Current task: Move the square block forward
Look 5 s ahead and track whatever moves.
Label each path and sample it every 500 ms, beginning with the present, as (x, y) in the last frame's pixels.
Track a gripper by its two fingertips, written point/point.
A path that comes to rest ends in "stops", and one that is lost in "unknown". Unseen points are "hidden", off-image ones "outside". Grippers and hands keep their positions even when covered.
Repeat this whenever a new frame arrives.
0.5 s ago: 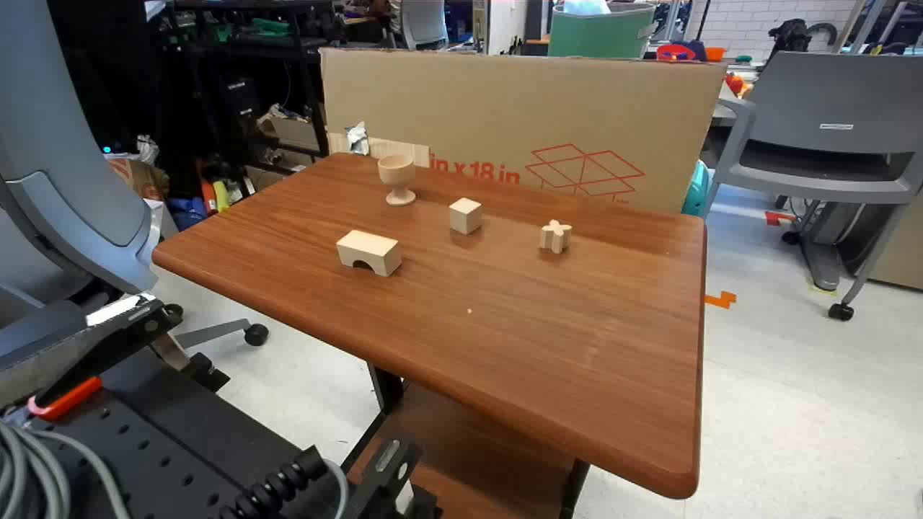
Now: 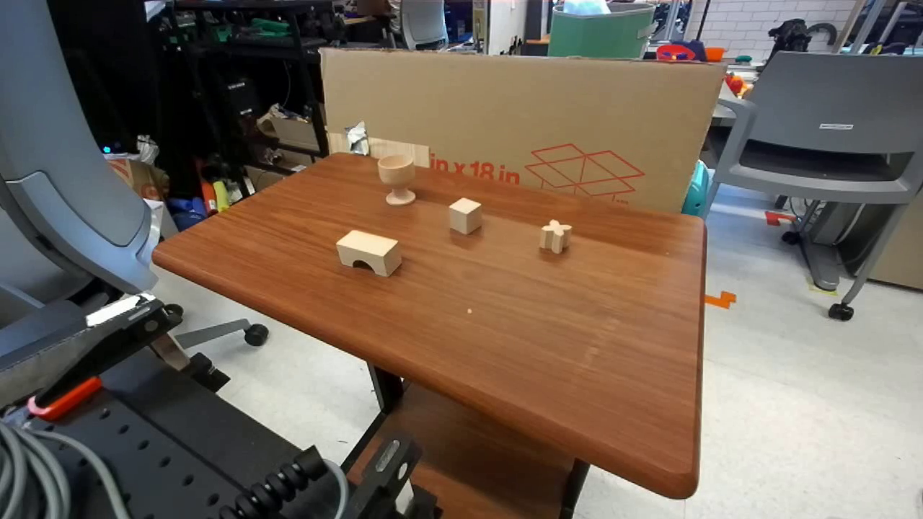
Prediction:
wooden cube block: (464, 216) (464, 216) (464, 216) (464, 216) (464, 216) (464, 216) (464, 216) (464, 216) (461, 204) (439, 167) (330, 152)
gripper: outside outside outside/(367, 8) (505, 98)/(411, 107) (507, 163)/(425, 168) (494, 201)/(425, 199) (502, 198)/(442, 193) (496, 225)/(446, 219) (468, 218)/(448, 216) (460, 171)/(440, 172) (330, 160)/(308, 160)

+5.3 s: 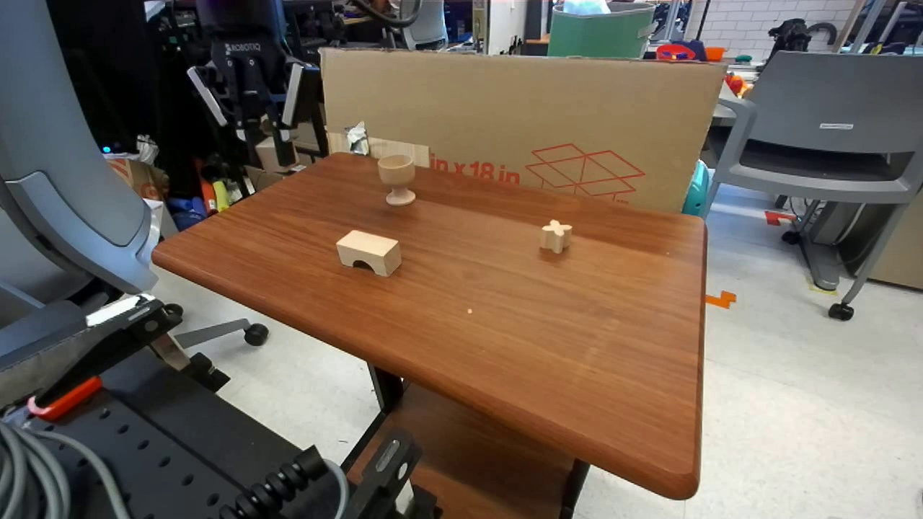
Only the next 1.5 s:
wooden cube block: (274, 154) (290, 202) (296, 229) (296, 232)
gripper: (288, 163)/(264, 163) (298, 212)/(274, 212) (308, 239)/(284, 240) (322, 212)/(260, 217)

